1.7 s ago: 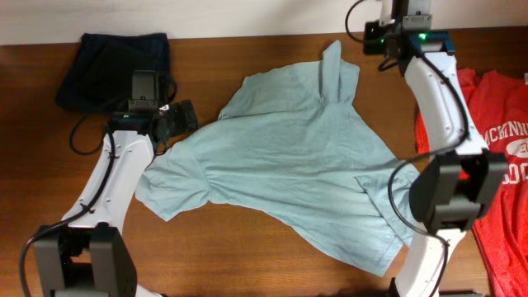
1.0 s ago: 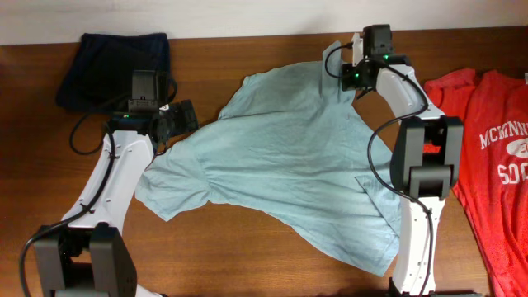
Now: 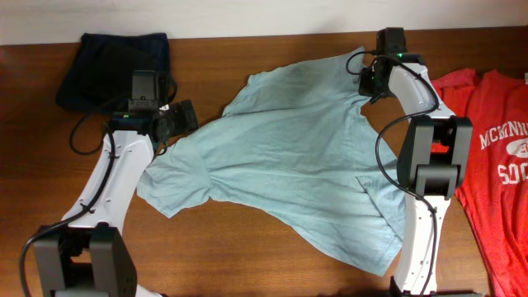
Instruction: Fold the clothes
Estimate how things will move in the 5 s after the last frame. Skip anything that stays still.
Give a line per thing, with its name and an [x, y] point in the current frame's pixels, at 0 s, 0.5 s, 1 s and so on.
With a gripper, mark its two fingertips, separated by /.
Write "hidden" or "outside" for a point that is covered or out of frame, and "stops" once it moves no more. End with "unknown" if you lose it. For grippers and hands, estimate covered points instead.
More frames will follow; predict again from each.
robot's left gripper: [149, 127]/[187, 116] [149, 127]/[187, 116] [149, 127]/[187, 116] [149, 127]/[187, 116] [149, 127]/[187, 116] [152, 109]/[190, 97] [207, 91]/[245, 91] [234, 74]/[271, 83] [247, 99]/[247, 99] [240, 111]/[240, 111] [223, 115]/[223, 115]
robot's right gripper: [374, 89]/[374, 89] [381, 61]/[381, 61] [375, 77]/[375, 77] [390, 89]/[391, 89] [389, 71]/[408, 74] [424, 65]/[463, 76] stops

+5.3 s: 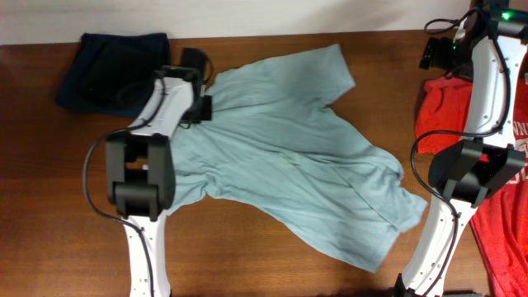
light blue t-shirt: [286, 152] [267, 149] stops
robot's left gripper: [192, 121]/[192, 121] [171, 126]/[171, 126] [171, 126]/[171, 126] [159, 129]/[189, 119] [159, 129]/[192, 118] [154, 107]/[189, 95] stops
robot's right gripper: [424, 66]/[463, 77] [424, 66]/[463, 77] [418, 69]/[456, 81] [387, 104]/[387, 104] [379, 148]/[379, 148] [360, 160]/[360, 160] [364, 152]/[365, 152] [366, 144]/[366, 144] [381, 130]/[381, 130] [397, 112]/[397, 112] [413, 157]/[415, 157]

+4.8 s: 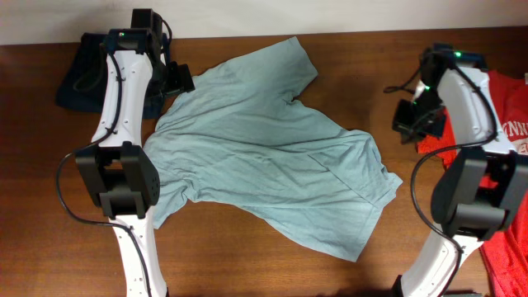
robot's left gripper: [151, 103]/[187, 91] [151, 103]/[187, 91] [151, 103]/[187, 91] [151, 103]/[187, 91] [151, 103]/[187, 91] [153, 103]/[189, 91] [154, 103]/[190, 91] [154, 103]/[190, 91] [154, 103]/[190, 91] [154, 103]/[190, 91] [160, 85]/[194, 74]
robot's right gripper: [403, 142]/[403, 142] [410, 174]/[417, 178] [396, 177]/[403, 184] [396, 176]/[396, 176] [409, 150]/[409, 150] [429, 123]/[429, 123] [409, 110]/[409, 110] [405, 112]/[425, 120] [374, 94]/[374, 94] [326, 118]/[326, 118] [364, 90]/[389, 94]

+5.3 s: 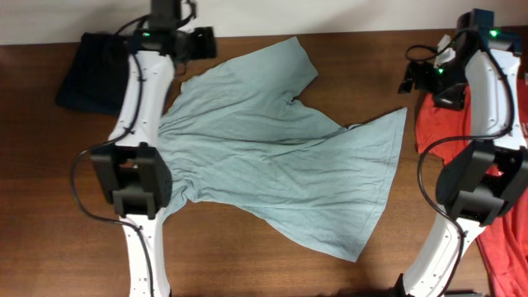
robot's left gripper: [188, 47]/[216, 43] [208, 67]/[233, 72] [202, 65]/[220, 68] [203, 68]/[222, 72] [198, 73]/[199, 73] [170, 70]/[183, 68] [139, 26]/[180, 17] [125, 52]/[171, 40] [154, 90]/[187, 83] [162, 92]/[197, 85] [162, 91]/[198, 84]
robot's right gripper: [399, 91]/[433, 104] [404, 92]/[439, 105] [404, 92]/[439, 105] [404, 92]/[439, 105] [404, 92]/[439, 105] [404, 92]/[439, 105] [404, 92]/[439, 105] [394, 94]/[413, 100] [363, 108]/[363, 108] [367, 141]/[368, 141] [378, 175]/[378, 175]

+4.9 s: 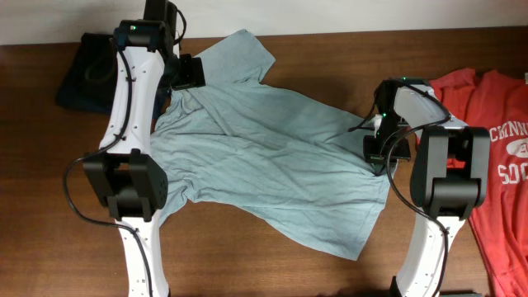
light blue t-shirt: [260, 148] [262, 148] [262, 148] [262, 148] [266, 142] [271, 137] [281, 132] stops
robot's right gripper: [377, 174]/[378, 174] [372, 115]/[373, 115] [351, 112]/[352, 112] [351, 124]/[351, 124] [351, 101]/[351, 101] [352, 78]/[352, 78] [372, 67]/[372, 67] [375, 27]/[404, 29] [389, 49]/[421, 56] [396, 57]/[436, 66] [379, 185]/[415, 201]

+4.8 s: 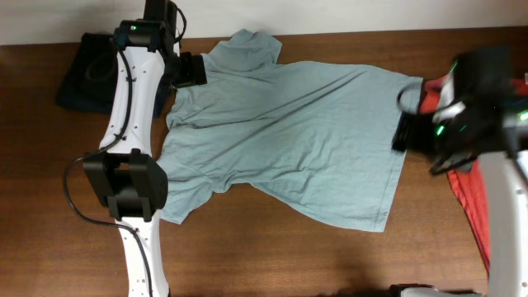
light blue t-shirt: [285, 130] [285, 130] [285, 130] [286, 133] [287, 136] [288, 139] stops
robot's left gripper: [161, 89]/[199, 81] [161, 89]/[199, 81] [161, 89]/[199, 81] [161, 89]/[199, 81] [162, 86]/[200, 78] [144, 110]/[183, 101] [144, 145]/[182, 132] [148, 180]/[185, 172] [154, 221]/[185, 214] [153, 211]/[178, 203] [164, 212]/[164, 212]
robot's right gripper: [392, 146]/[432, 159] [370, 209]/[395, 224] [368, 212]/[385, 225] [366, 222]/[385, 236] [374, 228]/[374, 228] [384, 236]/[385, 236] [401, 236]/[402, 236] stops

